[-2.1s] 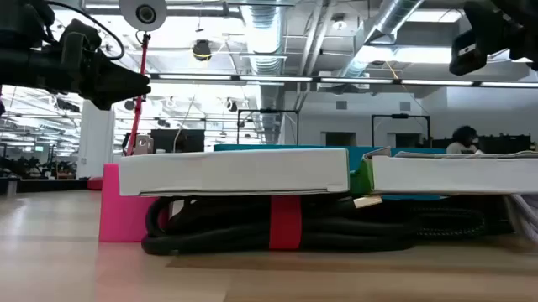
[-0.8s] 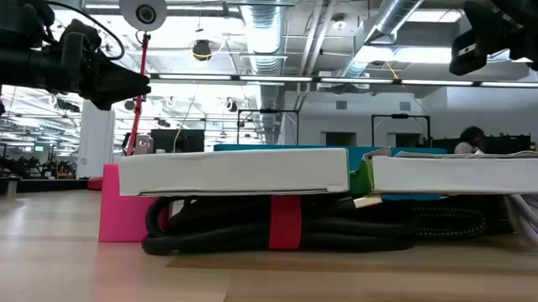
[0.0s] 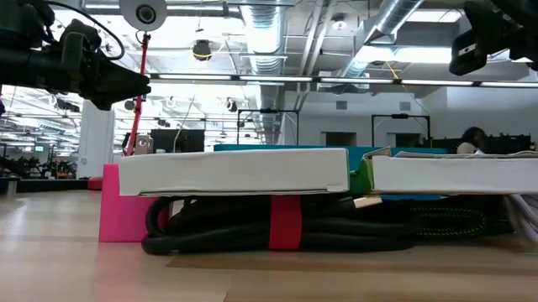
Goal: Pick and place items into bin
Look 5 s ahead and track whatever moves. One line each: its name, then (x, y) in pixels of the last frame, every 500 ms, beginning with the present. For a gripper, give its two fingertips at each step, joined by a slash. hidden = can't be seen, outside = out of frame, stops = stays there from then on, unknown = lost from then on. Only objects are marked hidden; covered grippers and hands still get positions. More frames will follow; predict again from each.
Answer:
robot's left gripper: (152, 92)/(150, 85) (152, 92)/(150, 85) (152, 92)/(150, 85) (152, 91)/(150, 85) (150, 51)/(144, 36) outside outside (167, 70)/(160, 41) (143, 132)/(142, 102) (157, 150)/(155, 115) (158, 155)/(155, 120)

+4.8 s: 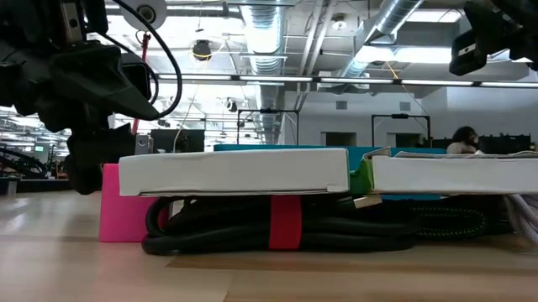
robot's left gripper: (158, 155)/(155, 120) (160, 155)/(158, 121) (166, 158)/(165, 126) (164, 168)/(166, 138) (159, 177)/(164, 146) (165, 183)/(171, 154) (177, 174)/(183, 144) (174, 177)/(181, 148) (174, 177)/(181, 147) (182, 168)/(189, 135) (182, 170)/(191, 139)

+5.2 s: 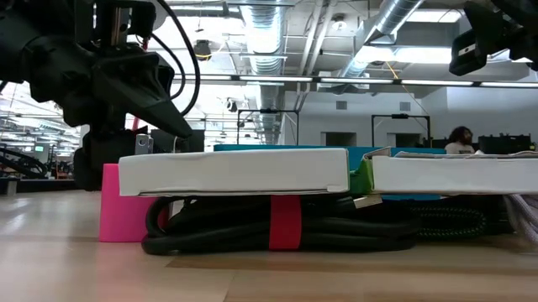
robot's left gripper: (180, 169)/(189, 138) (185, 180)/(194, 149) (195, 178)/(201, 142) (195, 182)/(201, 145) (198, 182)/(204, 145) (200, 182)/(206, 145) (199, 182)/(204, 146) (201, 181)/(206, 145) (201, 186)/(208, 150) (199, 196)/(210, 151) (205, 197)/(217, 152)

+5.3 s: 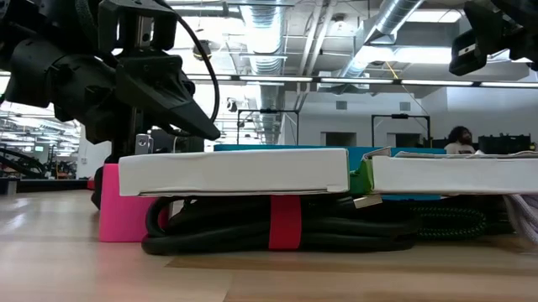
robot's left gripper: (209, 195)/(222, 149) (215, 194)/(228, 148) (220, 191)/(233, 145) (222, 189)/(236, 143) (226, 193)/(241, 147) (239, 205)/(253, 152) (234, 210)/(249, 158) (234, 205)/(245, 168) (235, 202)/(243, 173) (238, 194)/(245, 171) (241, 181)/(244, 162)

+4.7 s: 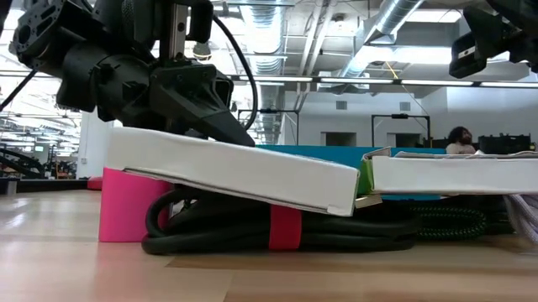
white Acer product box: (240, 169) (242, 178) (243, 180) (247, 177) (247, 147) (245, 106) (248, 62) (273, 4) (269, 31) (262, 74) (266, 109)
robot's left gripper: (239, 189)/(244, 167) (246, 171)/(248, 154) (253, 158)/(254, 146) (254, 150)/(256, 138) (250, 128)/(251, 116) (248, 119)/(249, 108) (252, 55)/(251, 44) outside (250, 16)/(249, 12) (244, 57)/(244, 54) (261, 90)/(261, 88)

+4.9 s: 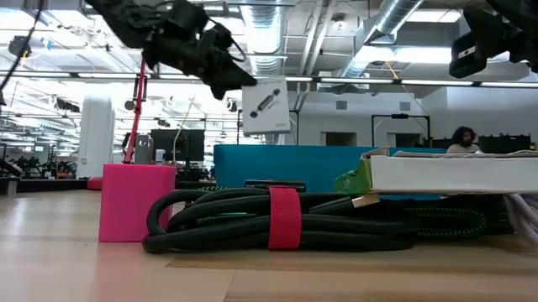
white Acer product box: (266, 106) (271, 129) (275, 128) (276, 129) (278, 132) (280, 136) (284, 143) hidden hidden hidden hidden
robot's left gripper: (257, 87)/(257, 85) (265, 115)/(265, 113) (268, 110)/(268, 108) (271, 111)/(270, 109) (273, 114)/(273, 112) (273, 114)/(273, 113) (275, 113)/(275, 110) (277, 111)/(277, 108) (281, 107)/(281, 103) (288, 92)/(285, 87) (268, 17)/(265, 8)

